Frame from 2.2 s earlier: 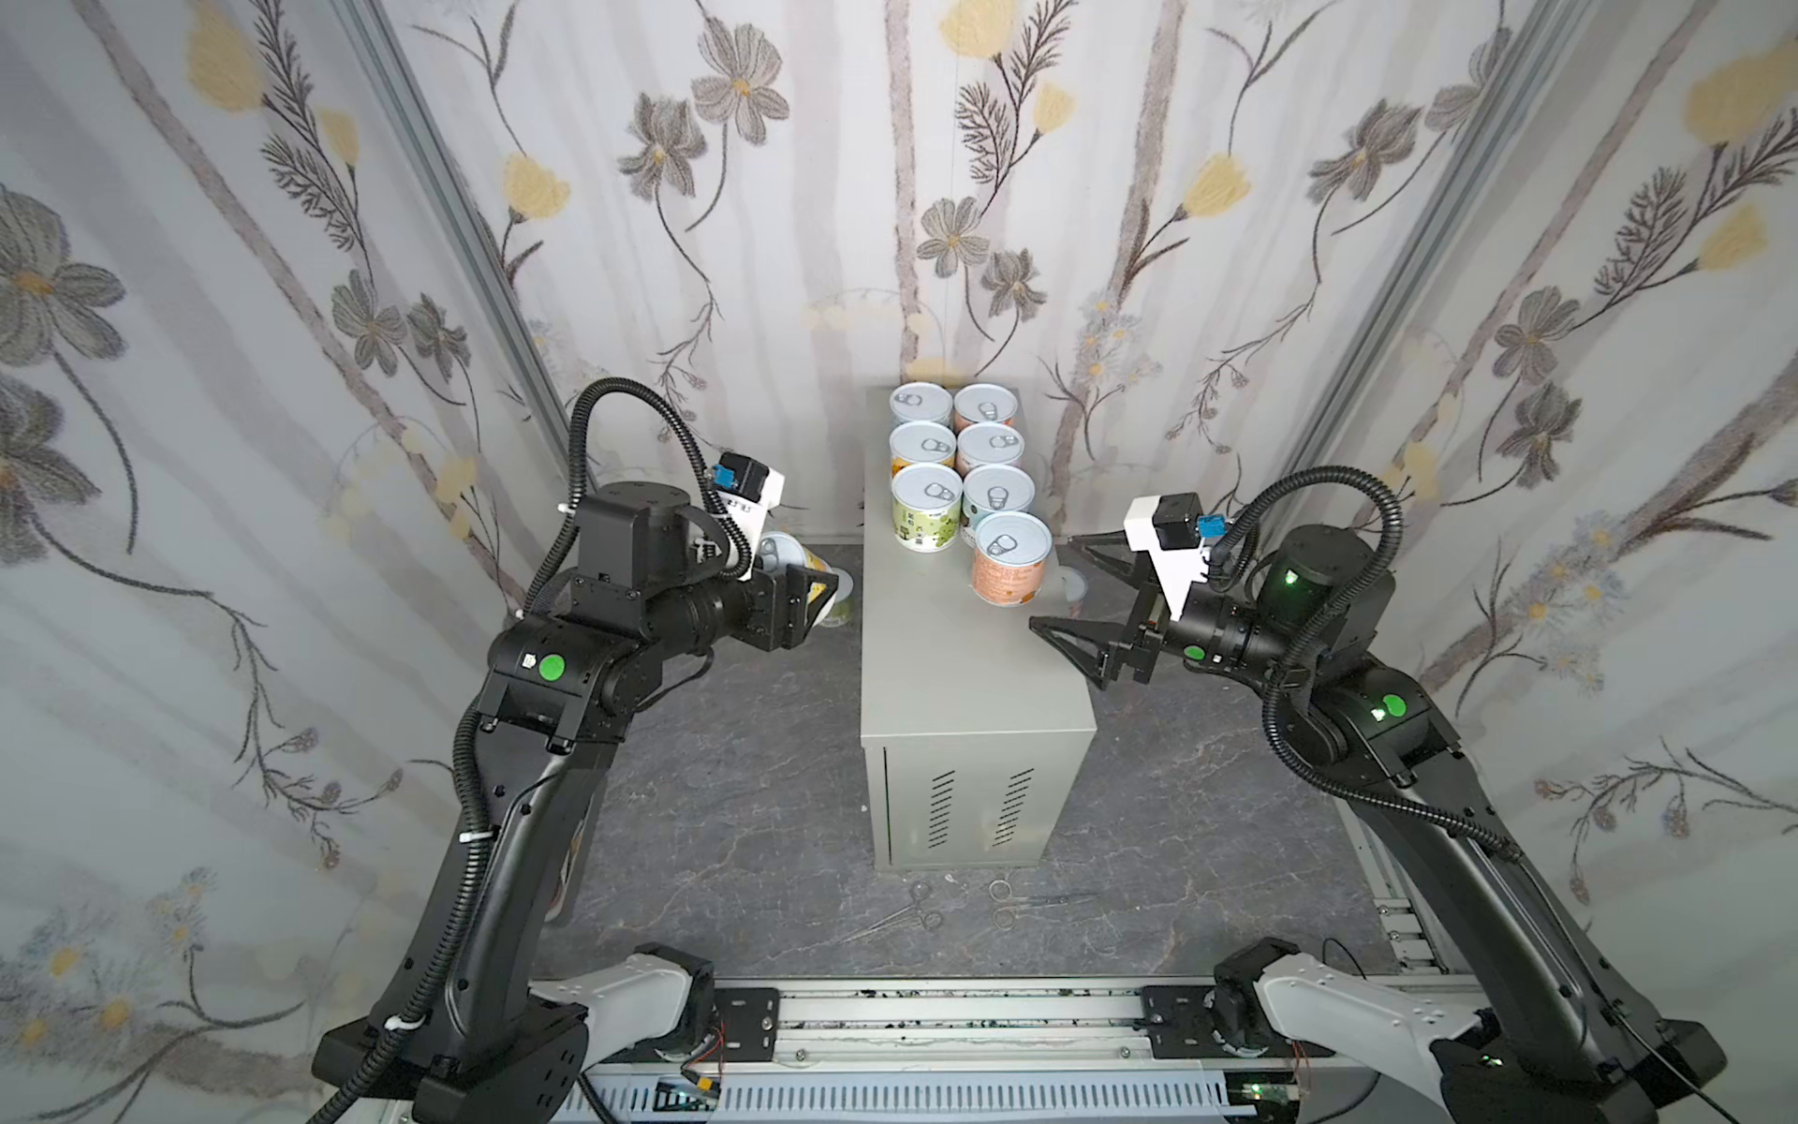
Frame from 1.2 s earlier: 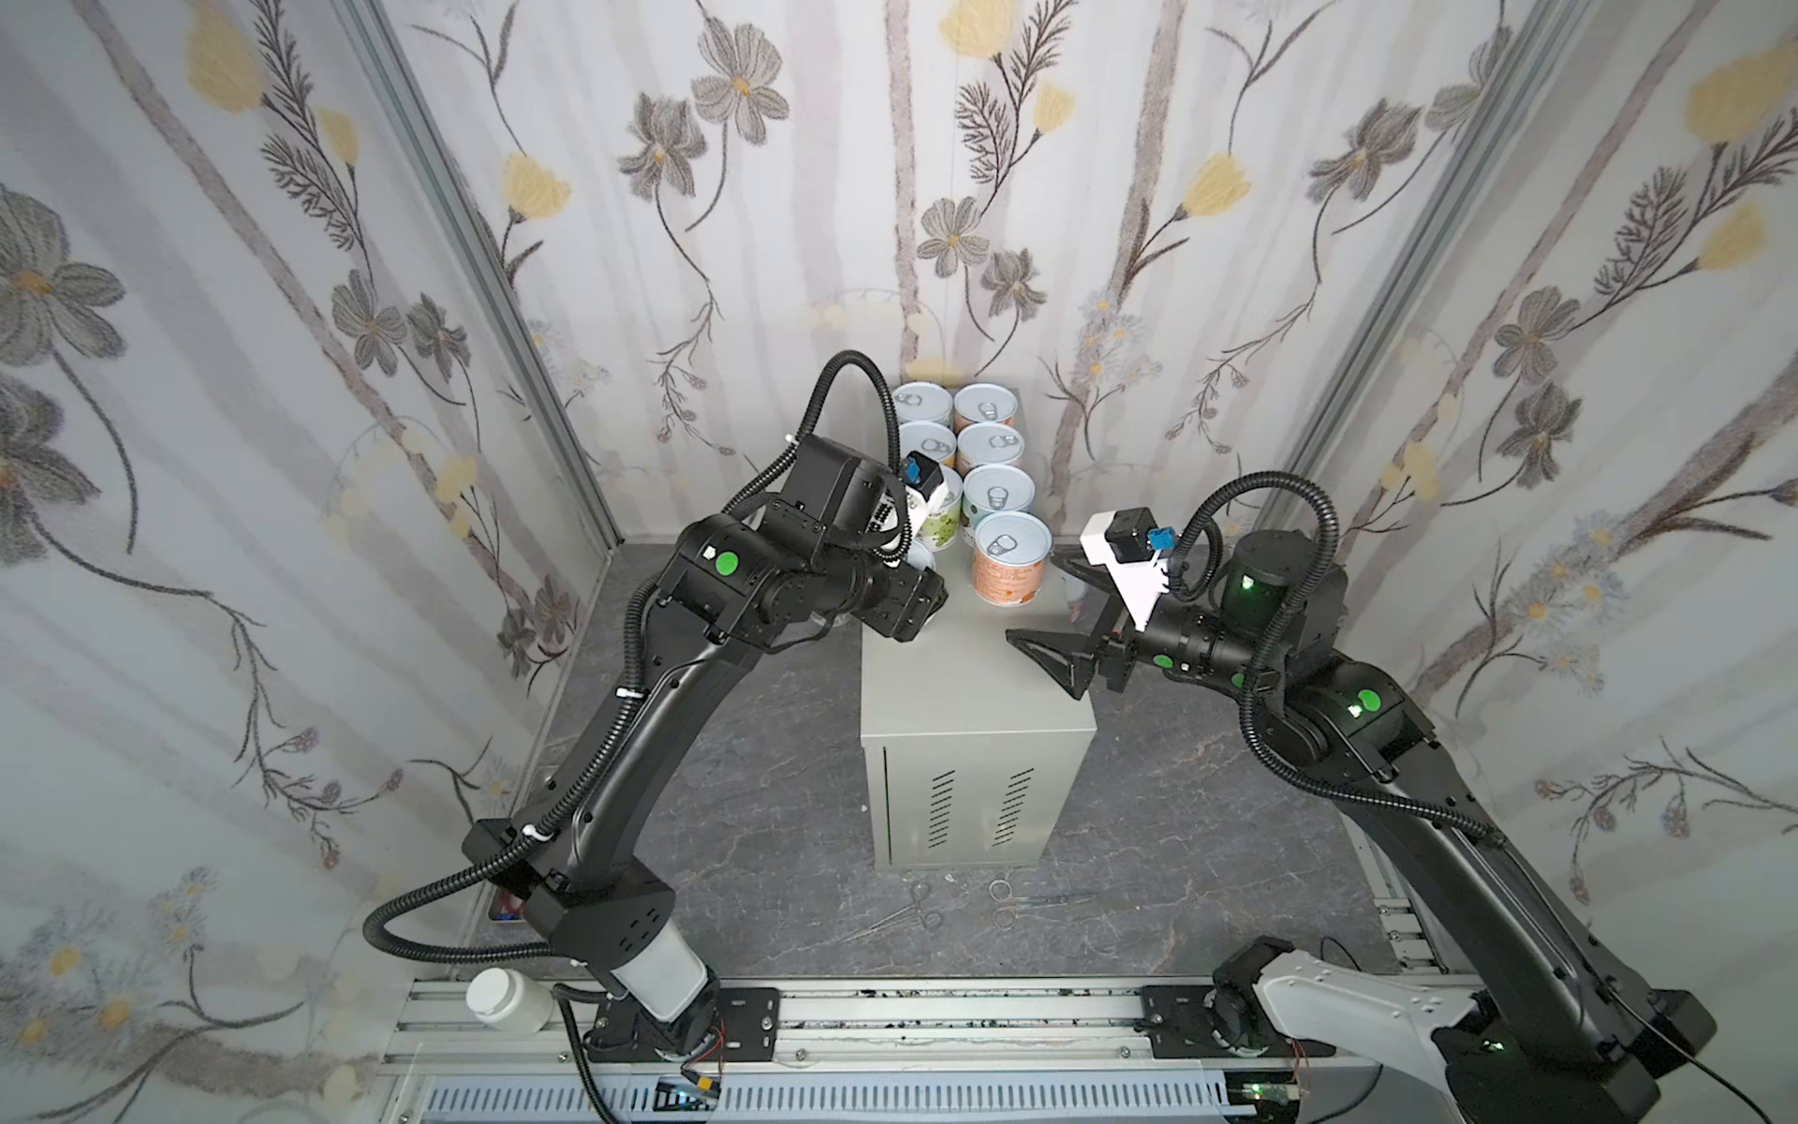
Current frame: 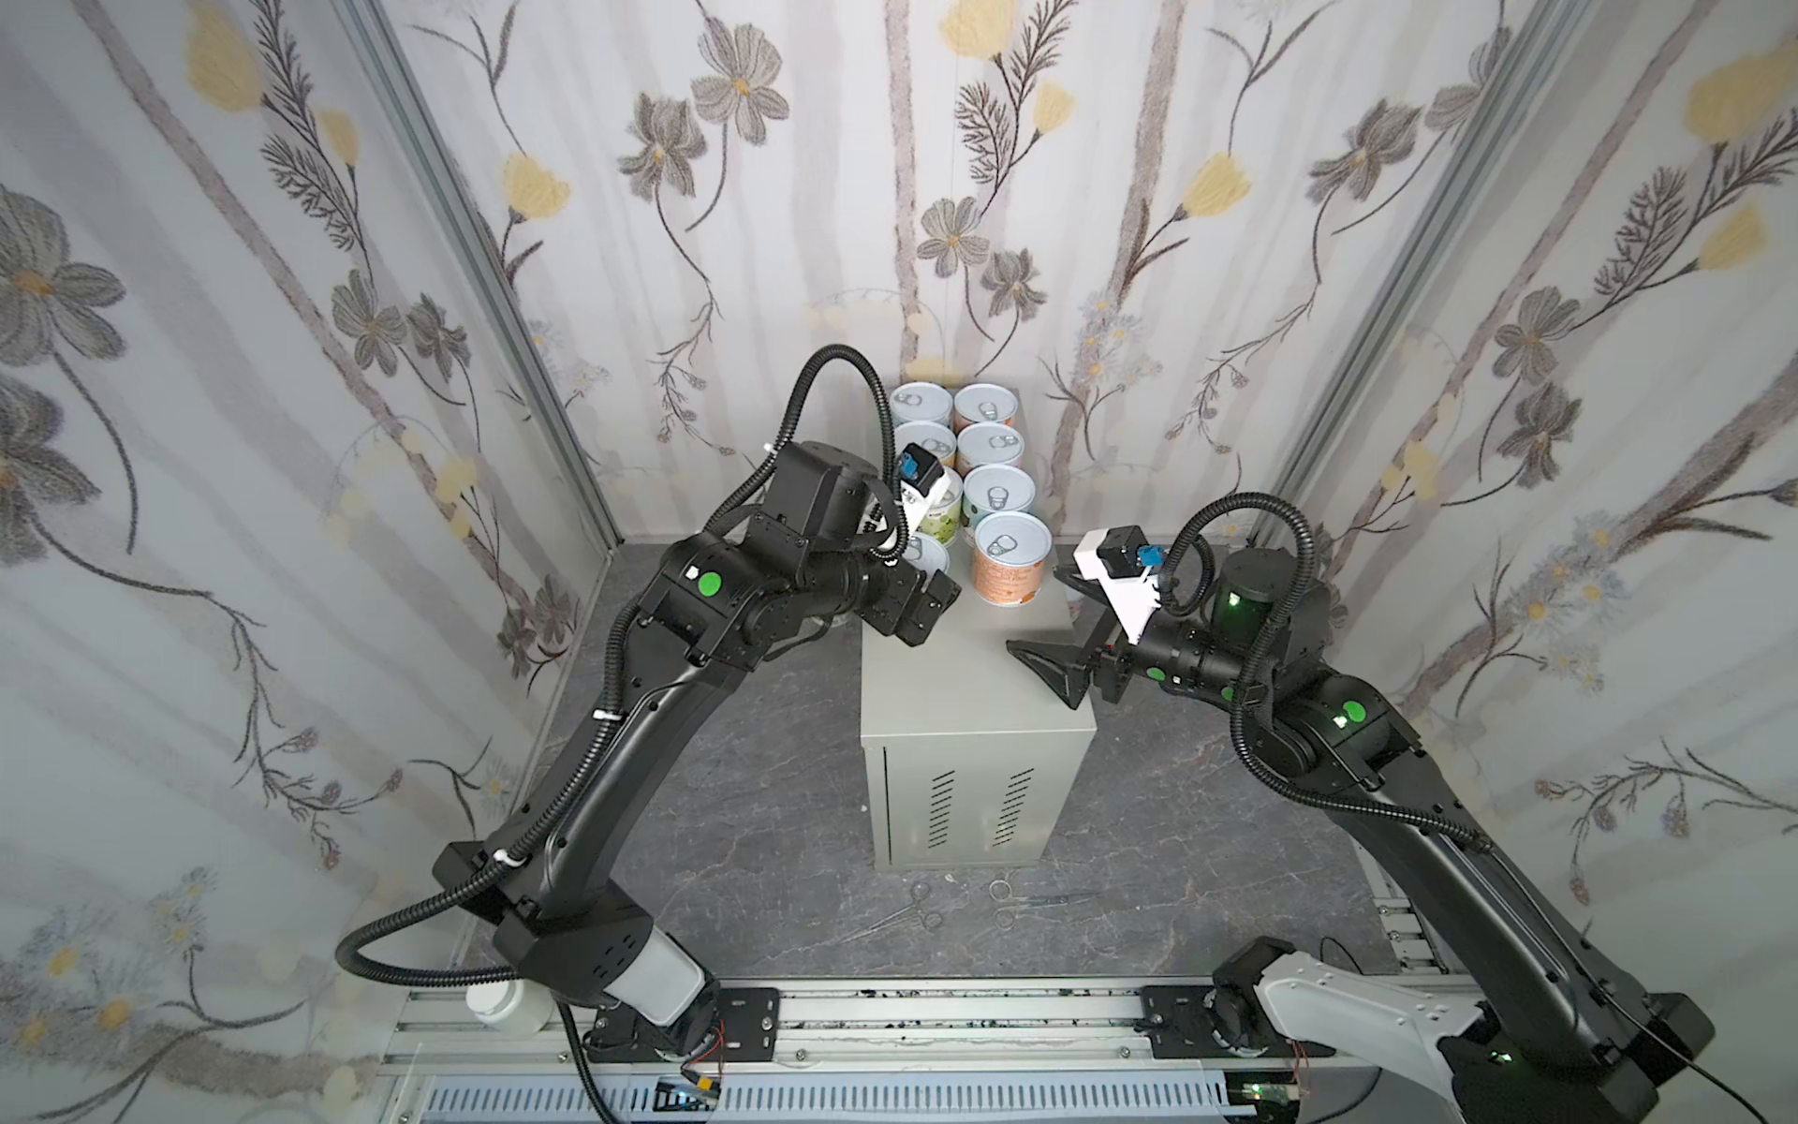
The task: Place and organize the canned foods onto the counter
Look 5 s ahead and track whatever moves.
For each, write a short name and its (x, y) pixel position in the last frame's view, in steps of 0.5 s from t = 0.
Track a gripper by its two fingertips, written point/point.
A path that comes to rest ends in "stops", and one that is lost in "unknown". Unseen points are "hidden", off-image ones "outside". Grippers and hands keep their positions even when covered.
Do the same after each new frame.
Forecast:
robot's left gripper: (890, 547)/(959, 597) (828, 576)/(906, 638) (868, 581)/(930, 647) (862, 583)/(920, 638) (873, 578)/(923, 624) (888, 572)/(931, 614) (893, 566)/(935, 606) stops
robot's right gripper: (1009, 645)/(1054, 575) (1014, 631)/(1067, 570) (1013, 620)/(1070, 570) (1009, 618)/(1064, 569) (1003, 618)/(1056, 570) (1003, 611)/(1056, 563) (1001, 606)/(1052, 561) (999, 599)/(1050, 557) stops

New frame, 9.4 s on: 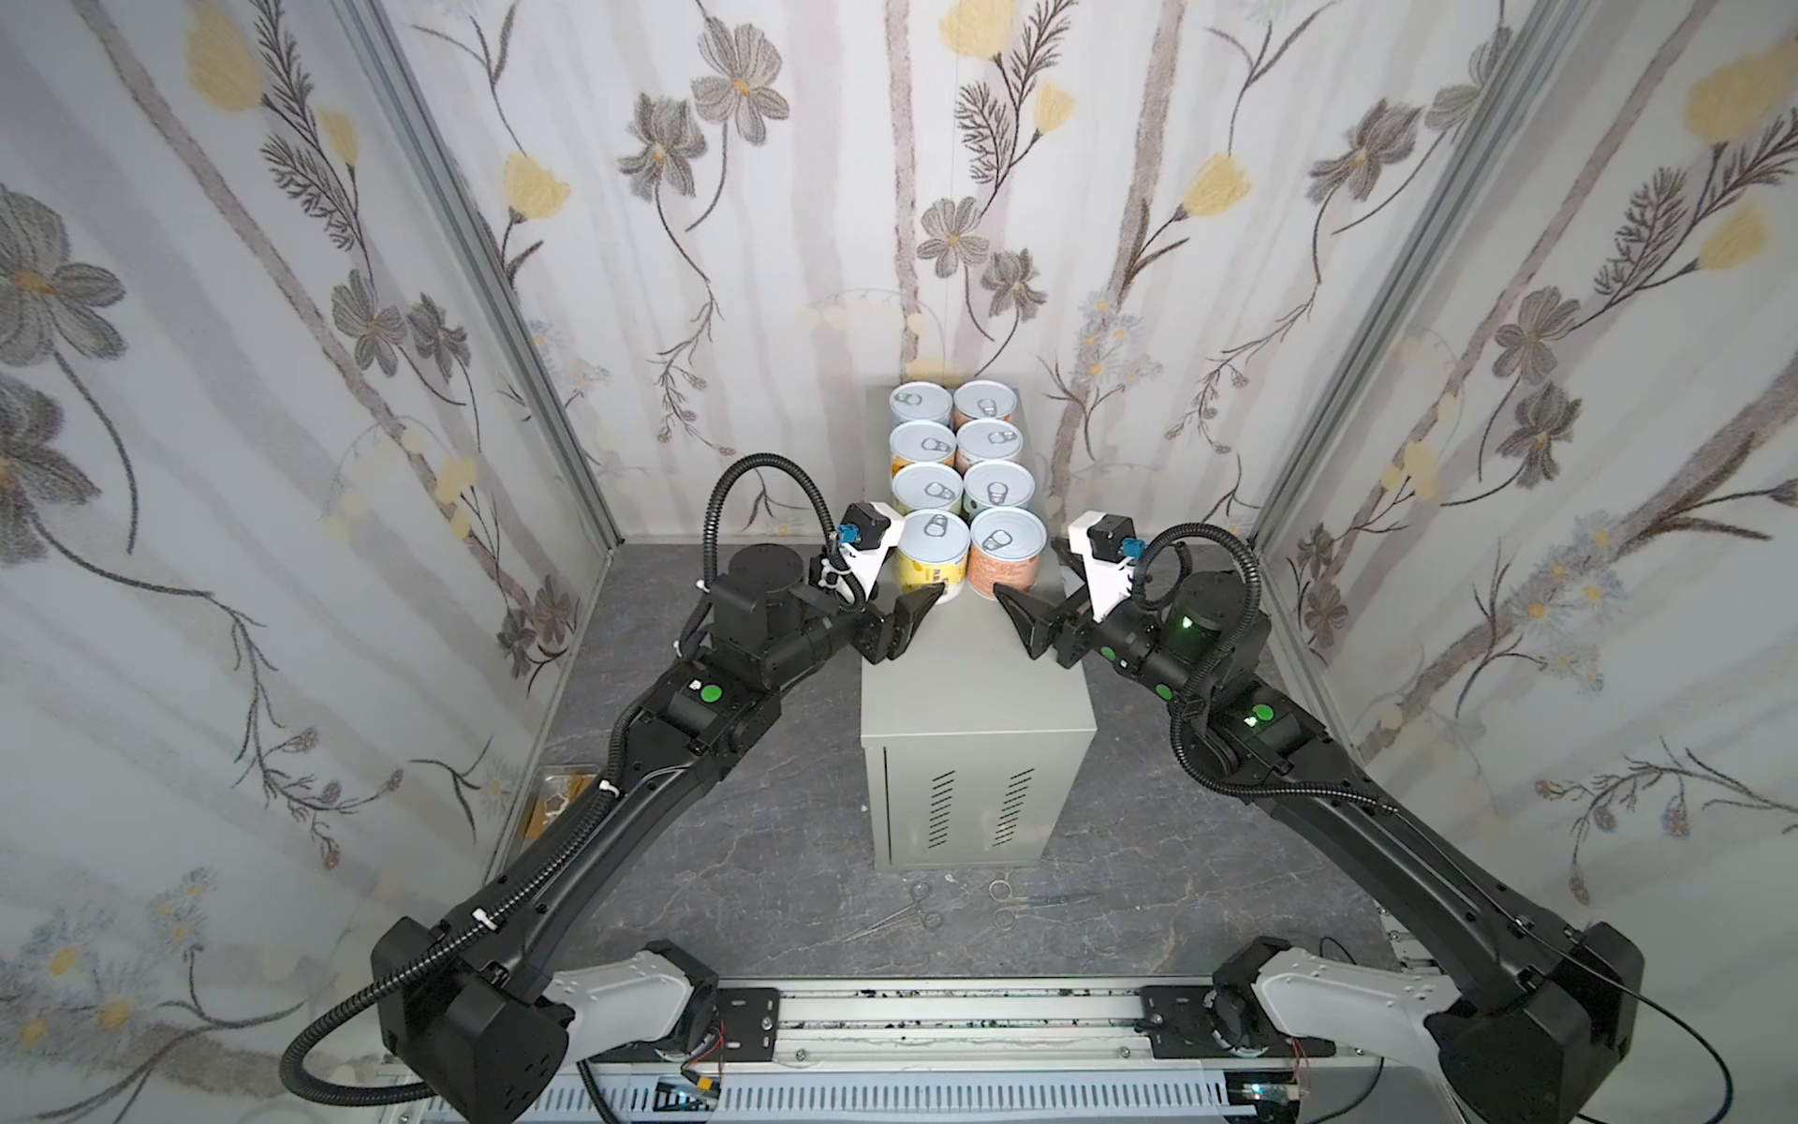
pink can: (1062, 596) (1062, 596) (1062, 596) (1062, 596) (1062, 596) (1062, 596) hidden hidden hidden (1099, 606) (1153, 595)
robot's left gripper: (894, 550)/(939, 587) (896, 551)/(940, 587) (888, 548)/(941, 590) (855, 528)/(922, 578) (755, 487)/(843, 531) (721, 483)/(808, 516) (716, 483)/(799, 513) (730, 482)/(807, 512) (737, 482)/(813, 512) (727, 510)/(802, 536) (725, 528)/(801, 556)
robot's right gripper: (994, 590)/(1050, 546) (996, 591)/(1051, 547) (1000, 592)/(1056, 548) (1070, 585)/(1142, 548) (1105, 606)/(1173, 594) (1067, 597)/(1125, 592) (1045, 591)/(1098, 589) (1035, 593)/(1082, 589) (1041, 588)/(1078, 584) (1074, 595)/(1118, 589) (1128, 592)/(1182, 583)

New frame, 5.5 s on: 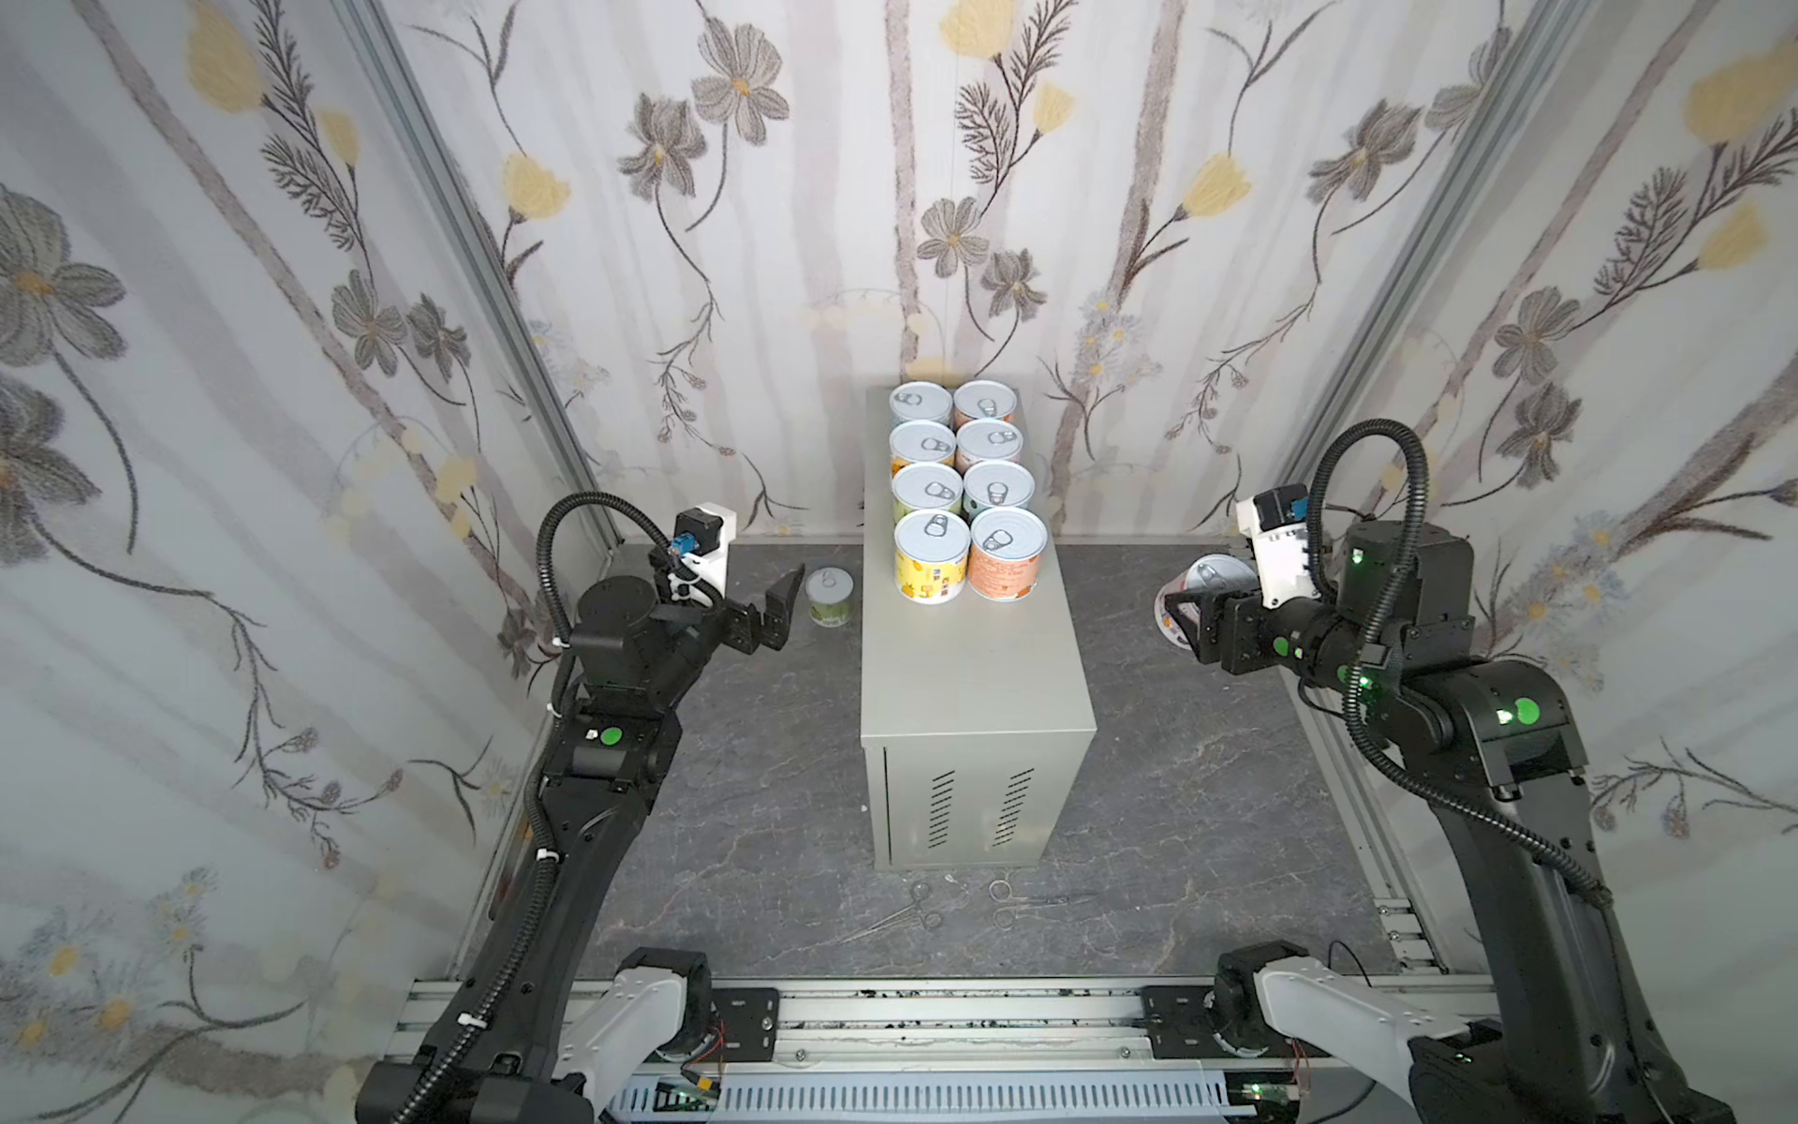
pink can: (1202, 601) (1186, 599) (1096, 618) (1064, 616) (1047, 614) stops
robot's left gripper: (720, 535)/(799, 567) (732, 543)/(809, 583) (744, 550)/(818, 599) (749, 574)/(820, 627) (755, 583)/(824, 635) (761, 583)/(828, 634) stops
robot's right gripper: (1171, 599)/(1233, 586) (1154, 598)/(1213, 577) (1066, 624)/(1119, 593) (1027, 628)/(1077, 593) (1011, 623)/(1061, 588) (1008, 621)/(1058, 586) (1007, 624)/(1059, 588) (1009, 630)/(1061, 593) (1007, 630)/(1059, 594) (997, 637)/(1063, 592) (1029, 657)/(1095, 606)

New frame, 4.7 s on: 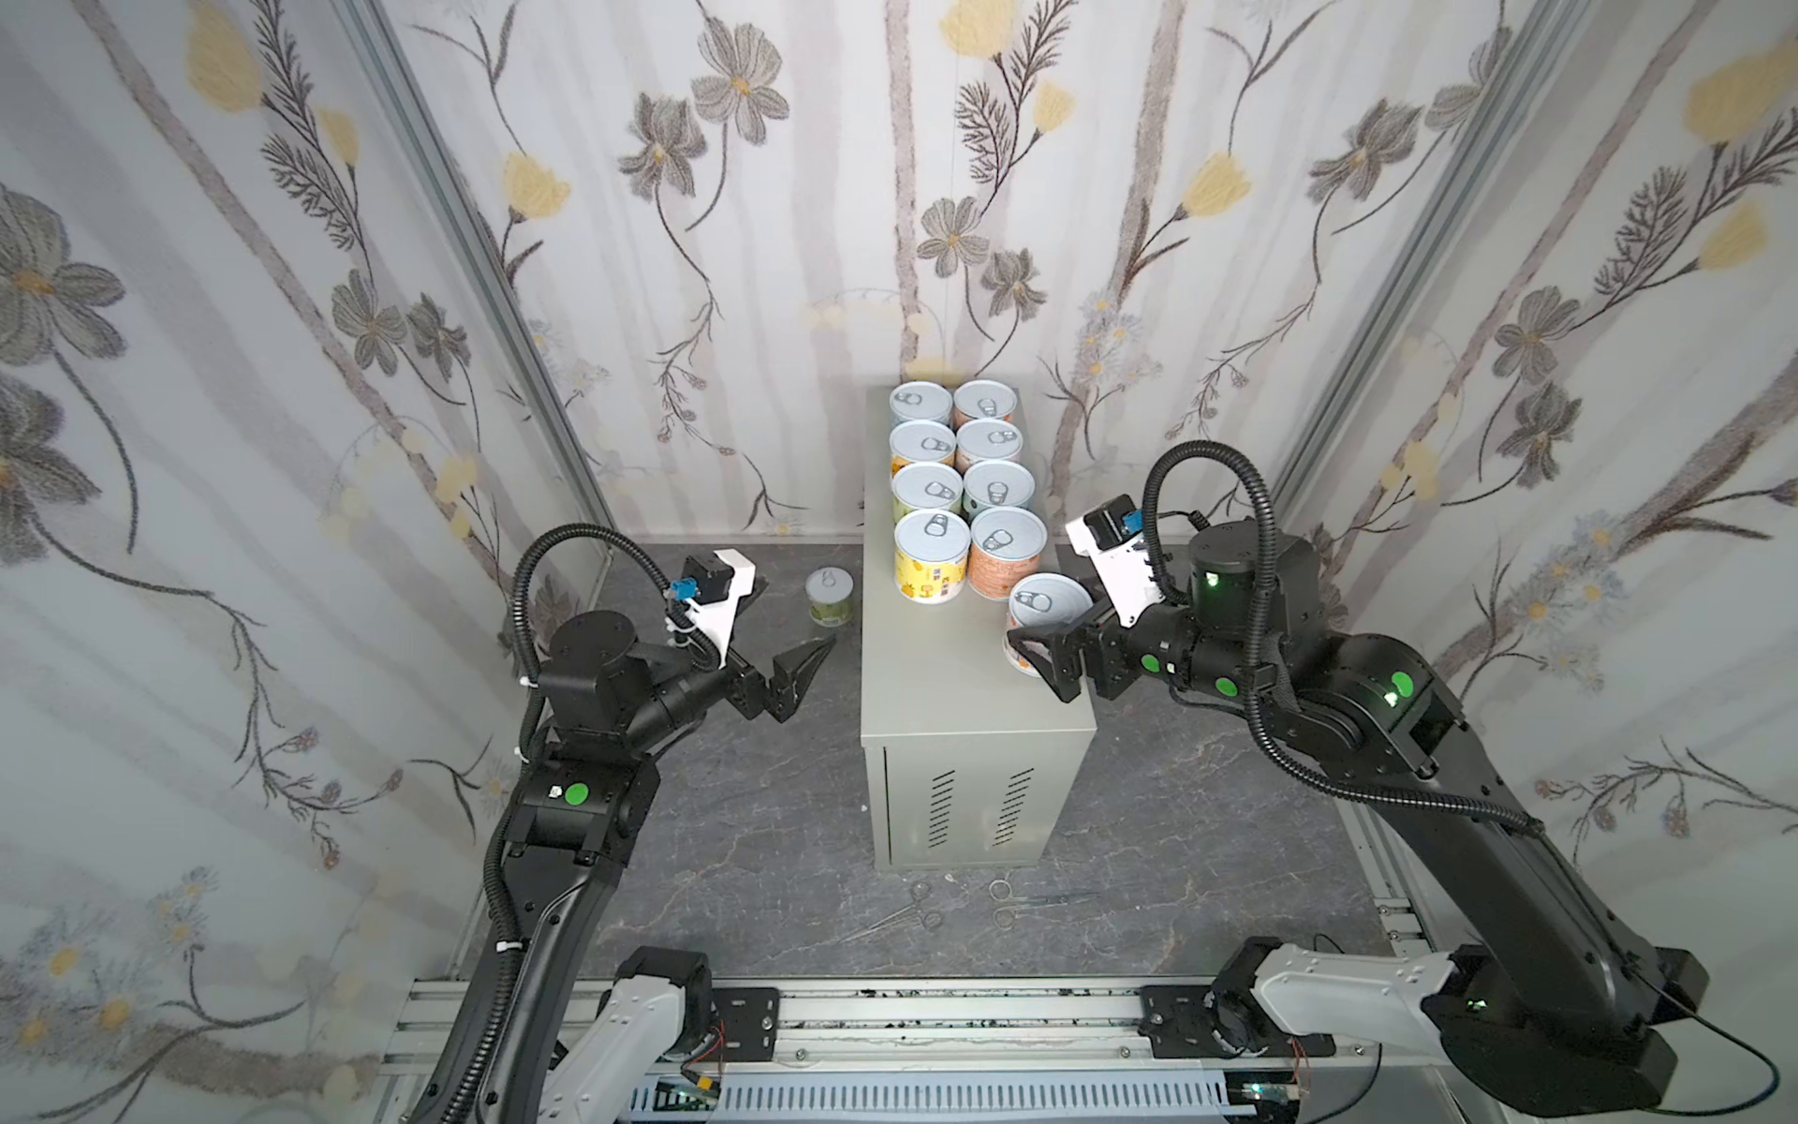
robot's right gripper: (1011, 636)/(1077, 588) (1048, 671)/(1114, 620) (1044, 668)/(1109, 619) (1027, 656)/(1083, 613) (1019, 652)/(1071, 611) (1014, 650)/(1061, 610) (1004, 646)/(1048, 608) stops

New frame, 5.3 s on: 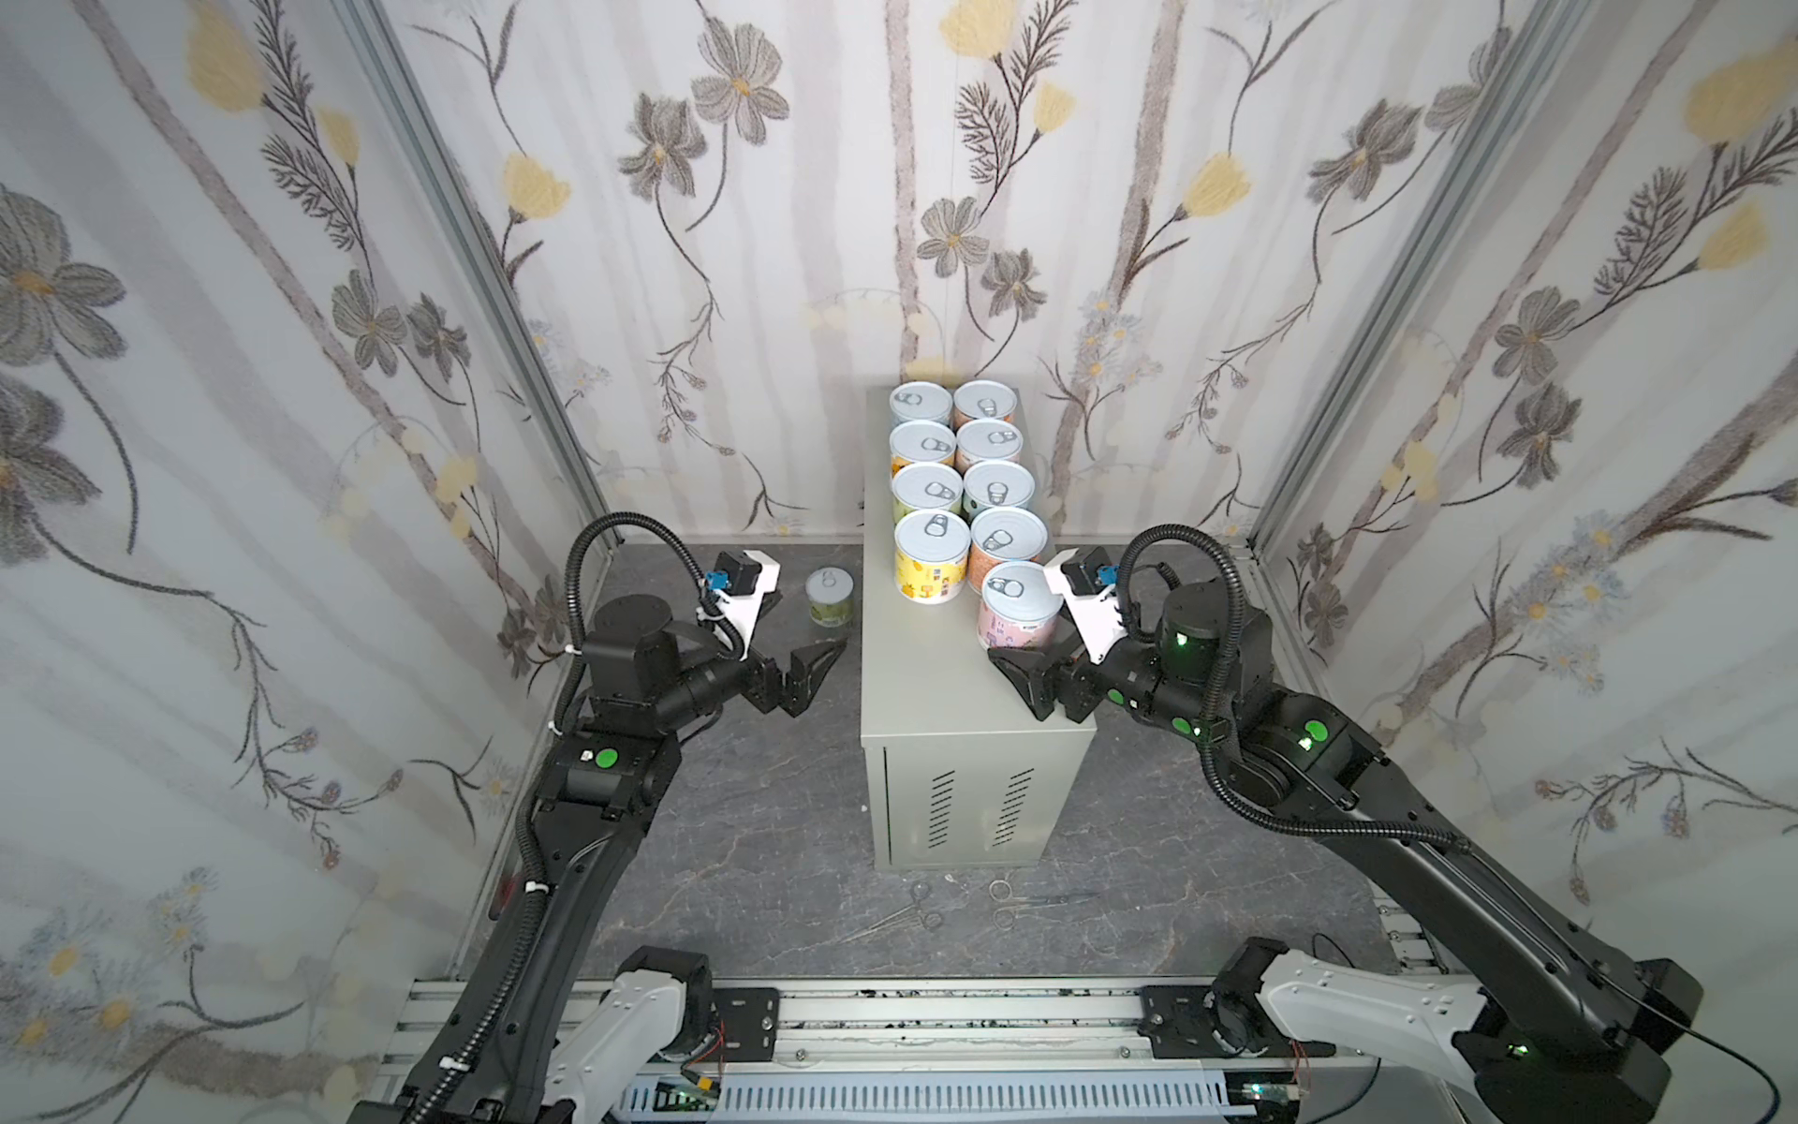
light green can: (829, 596) (829, 596) (829, 596) (829, 596) (829, 596) (830, 596) (831, 596) (822, 592) (799, 581) (775, 570) (766, 584)
robot's left gripper: (782, 596)/(844, 641) (749, 596)/(819, 613) (762, 595)/(826, 604) (787, 596)/(846, 605) (802, 586)/(858, 595) (805, 596)/(859, 604) (812, 594)/(860, 602) (814, 601)/(855, 608) (793, 583)/(837, 590) (751, 565)/(806, 577) (742, 574)/(802, 591)
robot's right gripper: (990, 653)/(1046, 602) (1007, 659)/(1067, 603) (1070, 636)/(1141, 586) (1083, 587)/(1153, 549) (1088, 578)/(1156, 542) (1087, 581)/(1152, 545) (1088, 582)/(1152, 547) (1091, 576)/(1156, 541) (1110, 584)/(1175, 541) (1114, 609)/(1173, 547) (1079, 627)/(1125, 562)

